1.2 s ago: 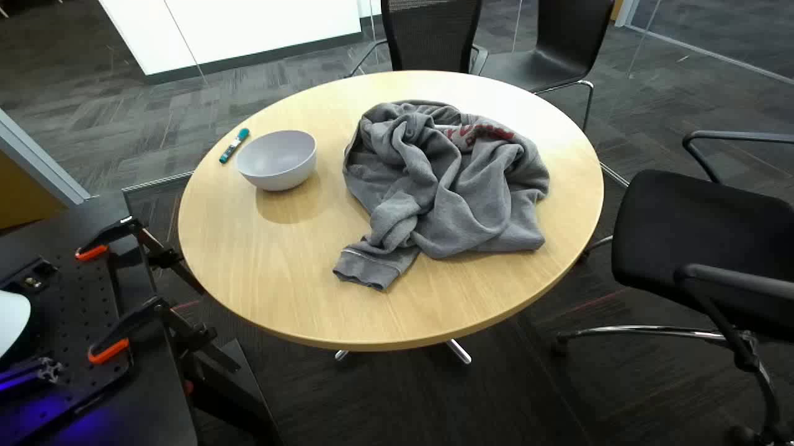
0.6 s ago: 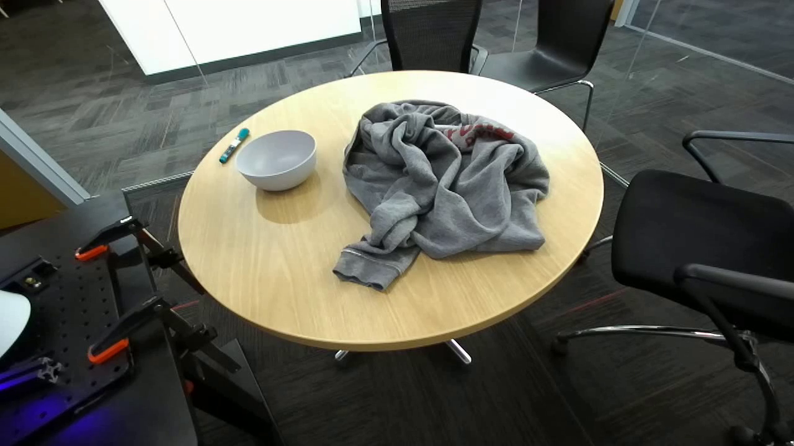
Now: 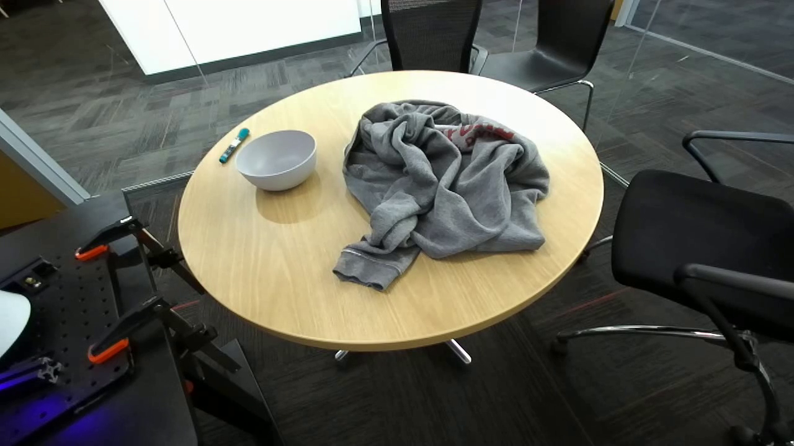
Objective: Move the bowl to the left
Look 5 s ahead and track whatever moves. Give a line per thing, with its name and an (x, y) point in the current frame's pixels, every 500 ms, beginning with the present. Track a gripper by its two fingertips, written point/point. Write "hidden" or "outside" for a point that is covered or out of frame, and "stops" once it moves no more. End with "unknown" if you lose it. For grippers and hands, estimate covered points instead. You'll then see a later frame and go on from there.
gripper: outside (143, 22)/(154, 6) (178, 50)/(190, 37) (201, 75)/(211, 64) (228, 95)/(236, 82) (227, 96)/(235, 83) (242, 112)/(248, 98) (270, 124)/(274, 109) (277, 134)/(282, 119) (278, 143)/(284, 128) (283, 149)/(286, 141)

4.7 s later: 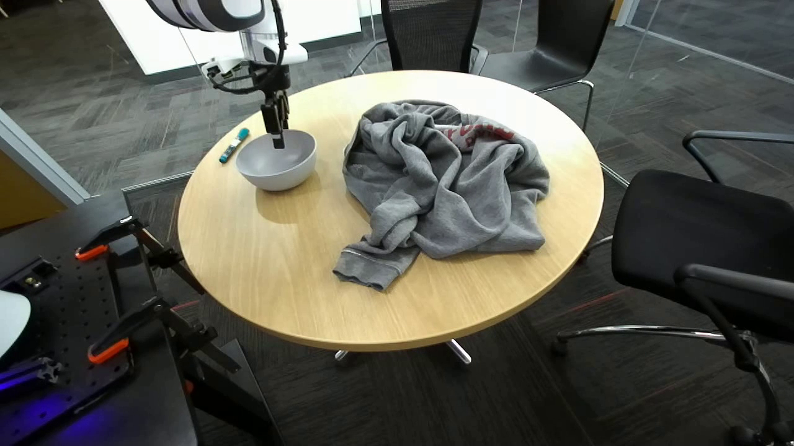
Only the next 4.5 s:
light gray bowl: (277, 160) (277, 160) (284, 149) (292, 140) (299, 131) (305, 126) stops
gripper: (281, 147)/(285, 135) (286, 147)/(287, 144) (291, 133)/(291, 133) (297, 122)/(297, 121) (301, 112)/(301, 111) (306, 113)/(305, 111) (305, 102)/(303, 94) (297, 76)/(296, 68) (263, 57)/(265, 50) (238, 61)/(242, 53)

